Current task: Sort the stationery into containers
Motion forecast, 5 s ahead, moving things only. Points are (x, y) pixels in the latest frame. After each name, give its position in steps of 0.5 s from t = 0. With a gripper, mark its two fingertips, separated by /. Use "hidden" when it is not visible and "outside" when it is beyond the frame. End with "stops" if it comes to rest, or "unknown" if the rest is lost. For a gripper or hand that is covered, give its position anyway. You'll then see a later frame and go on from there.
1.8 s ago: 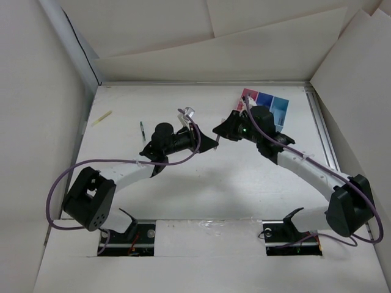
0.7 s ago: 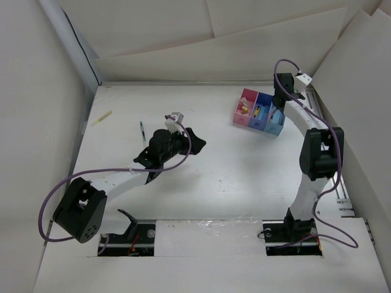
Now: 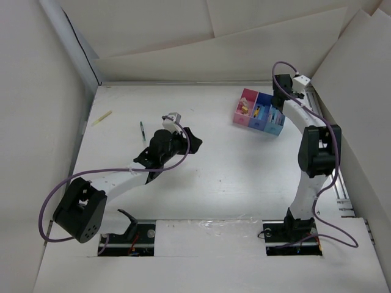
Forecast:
dark green pen: (143, 132) (143, 132) hidden hidden hidden hidden (197, 130) (214, 135) (221, 139) (231, 129) (263, 116)
left gripper: (202, 140)/(202, 143) (180, 139)/(180, 146) (154, 129)/(158, 136) (149, 128)/(156, 133) (144, 132)/(152, 136) (148, 134)/(156, 136) (186, 138)/(189, 141) (212, 144)/(212, 147) (219, 148)/(218, 151) (221, 151)/(221, 153) (221, 151)/(220, 153)
right gripper: (272, 105)/(279, 110) (255, 109)/(258, 114) (229, 128)/(231, 137) (227, 125)/(230, 135) (226, 126)/(229, 135) (222, 126)/(227, 136) (227, 124)/(234, 134) (221, 131)/(230, 138) (216, 136)/(220, 140) (227, 123)/(230, 127) (261, 106)/(263, 110)

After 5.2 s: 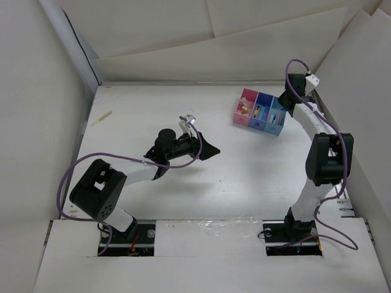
left gripper: (220, 150)/(219, 153) (220, 150)/(219, 153) (212, 148)/(212, 151) (193, 141)/(193, 145) (173, 134)/(173, 140) (154, 127)/(154, 135) (135, 121)/(135, 129) (115, 114)/(116, 124) (106, 111)/(107, 121) stops
right gripper: (279, 99)/(280, 103) (276, 99)/(278, 103) (272, 104)/(274, 109) (265, 109)/(268, 116) (259, 115)/(262, 122) (252, 121)/(256, 129) (246, 127)/(249, 136) (239, 133)/(243, 143) (234, 137)/(239, 147) (231, 140)/(235, 150) (229, 141)/(233, 150)

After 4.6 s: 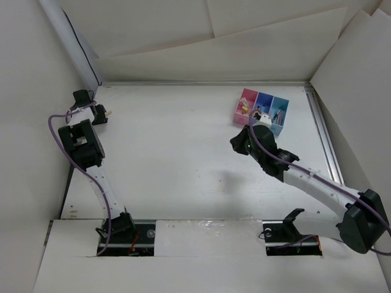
yellow highlighter: (101, 118) (101, 118) (101, 118) hidden hidden (101, 117) (102, 117) (111, 122) (132, 132) (155, 140) (170, 143)
left gripper: (106, 112)/(108, 120) (107, 111)/(108, 118) (110, 111)/(111, 116) (116, 111)/(117, 115) (102, 103)/(103, 111) (88, 98)/(89, 108) (98, 109)/(98, 117) (109, 115)/(110, 119) (130, 115)/(131, 118) (151, 108)/(152, 112) (180, 133)/(183, 139)
right gripper: (230, 141)/(234, 150) (228, 141)/(232, 150) (228, 140)/(232, 149) (229, 137)/(234, 146) (228, 137)/(233, 147) (227, 137)/(233, 148) (228, 138)/(233, 148) (229, 136)/(234, 147) stops

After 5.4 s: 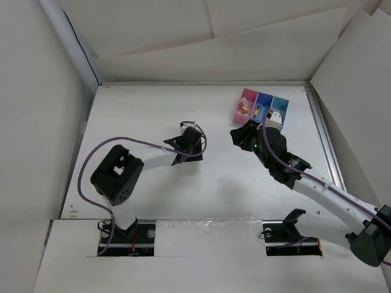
yellow highlighter: hidden hidden hidden (223, 146) (228, 148) (233, 146) (254, 131) (282, 108) (281, 114) (280, 116) (280, 117)
left gripper: (200, 151)/(202, 159) (199, 150)/(204, 155) (203, 150)/(207, 154) (222, 151)/(223, 154) (228, 150)/(228, 153) (230, 151)/(230, 153) (228, 151)/(228, 154) (220, 150)/(219, 153) (218, 151)/(217, 154) (216, 151)/(215, 154) (215, 149)/(214, 153)
right gripper: (230, 131)/(234, 144) (231, 131)/(234, 144) (233, 129)/(236, 142) (232, 130)/(235, 141) (227, 137)/(231, 144) (230, 136)/(234, 142) (254, 123)/(255, 130) (281, 101)/(283, 106) (277, 106)/(280, 111) (275, 105)/(279, 111) (272, 104)/(278, 115)

